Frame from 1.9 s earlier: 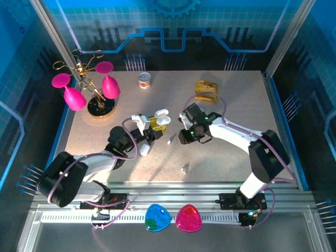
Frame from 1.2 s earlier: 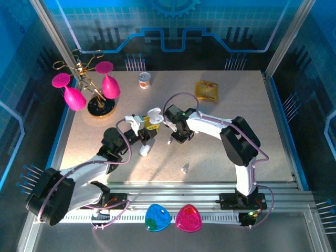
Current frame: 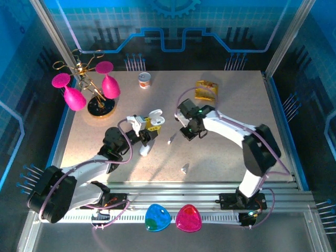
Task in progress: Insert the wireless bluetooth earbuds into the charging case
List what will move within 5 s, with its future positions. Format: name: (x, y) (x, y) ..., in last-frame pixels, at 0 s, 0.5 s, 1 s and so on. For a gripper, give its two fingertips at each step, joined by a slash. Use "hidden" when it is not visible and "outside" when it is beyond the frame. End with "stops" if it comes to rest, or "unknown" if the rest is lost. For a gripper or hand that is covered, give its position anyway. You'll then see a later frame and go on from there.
white rounded charging case: (156, 118) (162, 120) (167, 124) stops
robot's left gripper: (156, 120)/(160, 125) (161, 122)/(164, 127) (167, 126)/(169, 131) stops
robot's right gripper: (188, 135)/(189, 134) (182, 128)/(183, 128) (175, 126)/(175, 125) (172, 124)/(173, 124) (172, 126)/(173, 125) (172, 124)/(176, 122) (193, 118)/(200, 118) (193, 129)/(201, 130) (190, 125)/(197, 125) (186, 130)/(192, 130) (188, 127)/(195, 126)

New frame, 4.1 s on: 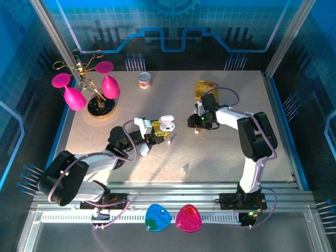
white short earbud two: (197, 131) hidden hidden hidden hidden (194, 129) (195, 130) (195, 130) (195, 130) (190, 125) (182, 122)
robot's right gripper: (190, 125)/(197, 126) (186, 131)/(192, 130) (192, 128)/(199, 129) (196, 133)/(200, 136) (195, 128)/(198, 130) (194, 126)/(197, 128) (194, 125)/(197, 127) (194, 127)/(196, 128) (196, 128)/(197, 128) (194, 123)/(196, 123) (173, 116)/(174, 116)

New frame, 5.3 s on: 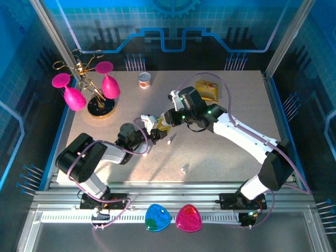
robot's left gripper: (167, 121)/(170, 126) (167, 121)/(170, 126) (167, 121)/(170, 126) (166, 120)/(170, 125) (167, 121)/(170, 126) (167, 121)/(170, 127) (166, 121)/(170, 126) (166, 120)/(169, 125) (166, 121)/(169, 126) (163, 117)/(173, 133) (164, 127)/(171, 145)
robot's right gripper: (166, 117)/(168, 116) (165, 119)/(167, 119) (163, 121)/(166, 120) (163, 119)/(169, 116) (170, 110)/(176, 108) (168, 111)/(173, 110) (171, 118)/(181, 113) (163, 125)/(176, 119) (162, 123)/(170, 119) (178, 120)/(186, 118) (201, 121)/(209, 121)

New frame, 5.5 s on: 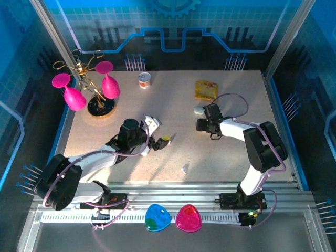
white rectangular charging case: (145, 149) (145, 149) hidden hidden hidden (164, 134) (169, 134) (170, 135) (180, 122) (180, 115) (177, 119)
robot's left gripper: (158, 123)/(169, 137) (139, 134)/(154, 139) (137, 146)/(149, 148) (140, 150)/(152, 152) (143, 151)/(150, 152) (161, 134)/(166, 139) (168, 133)/(171, 140) (168, 133)/(172, 141) (165, 124)/(175, 139) (175, 122)/(177, 133) (178, 121)/(178, 131)
robot's right gripper: (201, 126)/(214, 127) (196, 118)/(212, 118) (192, 120)/(207, 119) (192, 119)/(207, 119) (192, 118)/(207, 118) (178, 125)/(188, 124) (173, 134)/(178, 133) (173, 135)/(174, 135) (183, 123)/(184, 122) (185, 116)/(185, 115) (181, 120)/(181, 119)

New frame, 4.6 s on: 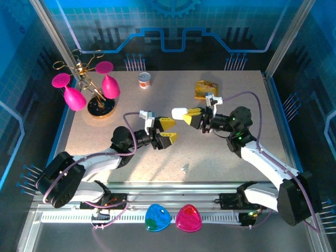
white rectangular charging case: (180, 114) (176, 120) (175, 120) (175, 120) (174, 122) (175, 124) (176, 126) (176, 130) (173, 133) (170, 133) (167, 134)
robot's left gripper: (176, 123)/(177, 134) (178, 121)/(178, 130) (178, 122)/(178, 130) (178, 121)/(178, 132) (179, 120)/(179, 134) (178, 124)/(178, 128) (179, 125)/(179, 129) (179, 133)/(179, 137) (176, 133)/(176, 138) (170, 135)/(171, 139) (168, 135)/(169, 140)
robot's right gripper: (184, 116)/(185, 114) (181, 122)/(181, 120) (180, 123)/(180, 121) (180, 122)/(179, 121) (179, 124)/(179, 122) (180, 127)/(180, 124) (178, 132)/(180, 123) (180, 119)/(186, 111) (185, 118)/(194, 107) (188, 129)/(199, 128) (184, 160)/(193, 158)

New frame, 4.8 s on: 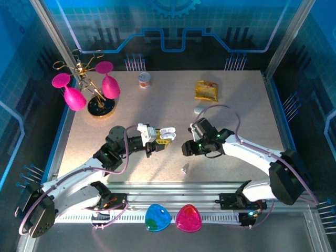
white long-stem earbud: (184, 170) hidden hidden hidden hidden hidden hidden hidden (187, 160) stops
robot's right gripper: (185, 151)/(193, 150) (182, 168)/(189, 165) (178, 169)/(183, 166) (177, 172)/(183, 169) (178, 171)/(183, 170) (181, 167)/(184, 166) (190, 159)/(195, 158) (182, 159)/(188, 159) (185, 155)/(191, 155) (186, 157)/(189, 157) (186, 154)/(188, 154)

